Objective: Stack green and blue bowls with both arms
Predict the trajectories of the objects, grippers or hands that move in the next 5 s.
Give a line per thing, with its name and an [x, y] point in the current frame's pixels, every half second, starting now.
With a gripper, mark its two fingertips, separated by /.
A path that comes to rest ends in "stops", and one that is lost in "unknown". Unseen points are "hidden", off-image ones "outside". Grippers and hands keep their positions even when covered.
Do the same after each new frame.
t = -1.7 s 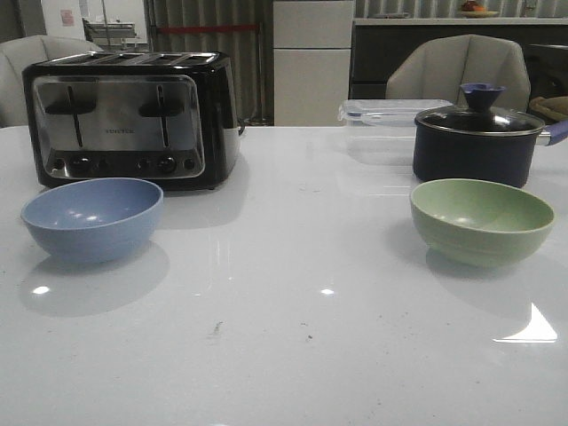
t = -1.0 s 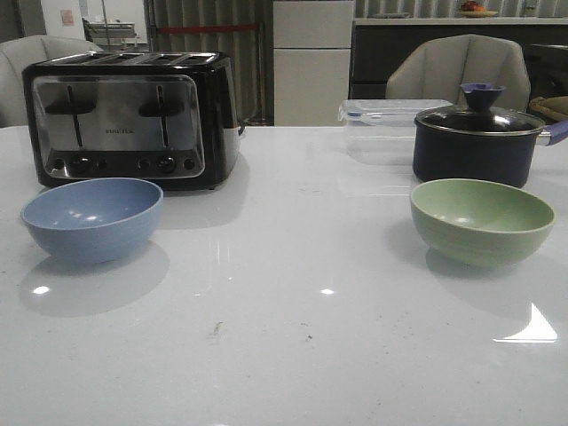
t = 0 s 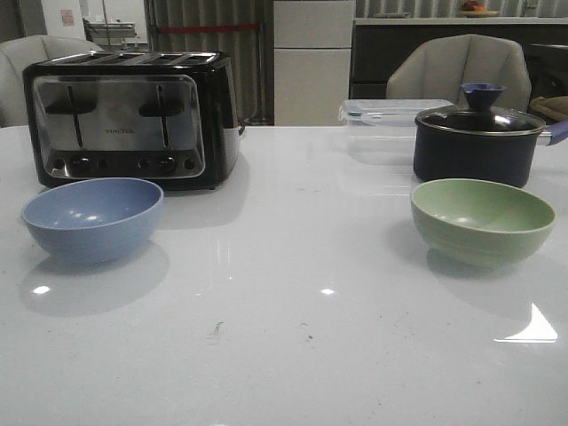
green bowl: [483, 222] [483, 222] [483, 222] [483, 222] [483, 222] [483, 222] [483, 223] [452, 203] [335, 214] [294, 278] [294, 288]
robot's right gripper: outside outside outside outside outside [536, 188]/outside [521, 223]/[556, 227] [527, 201]/[546, 203] [370, 185]/[387, 184] [344, 262]/[361, 259] [335, 203]/[379, 194]

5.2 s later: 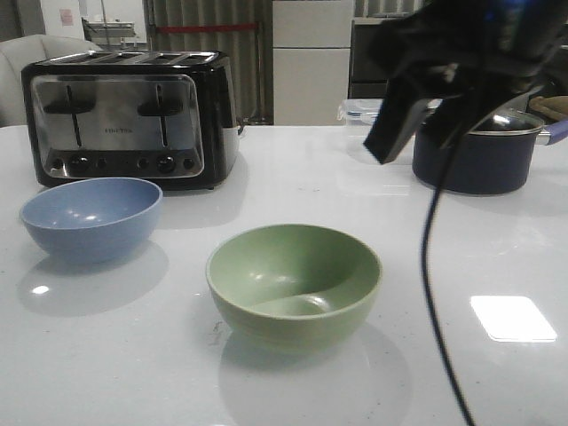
blue bowl: [92, 219] [92, 219] [92, 219] [92, 219] [92, 219] [92, 219] [94, 206] [204, 161] [276, 198] [298, 249] [296, 263]
robot's left gripper: outside outside outside outside [5, 209]/[64, 209] [32, 214]/[58, 213] [39, 207]/[51, 206] [137, 121]/[150, 121] [230, 164]/[242, 164] [239, 217]/[251, 219] [237, 239]/[249, 242]
robot's right gripper: [379, 158]/[426, 147] [564, 148]/outside outside stops

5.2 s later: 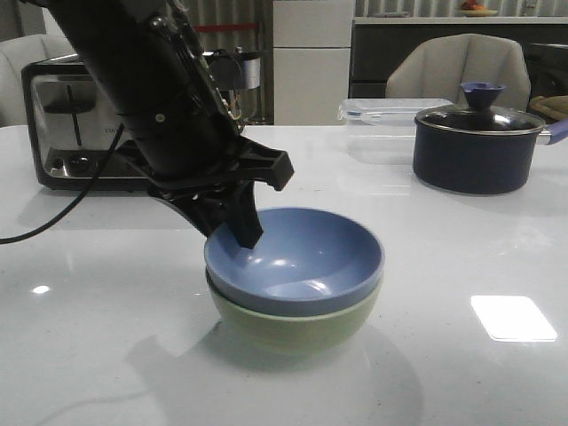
robot's left gripper: [232, 237]/[256, 242] [202, 127]/[246, 133] [11, 81]/[53, 91] outside outside outside outside outside stops

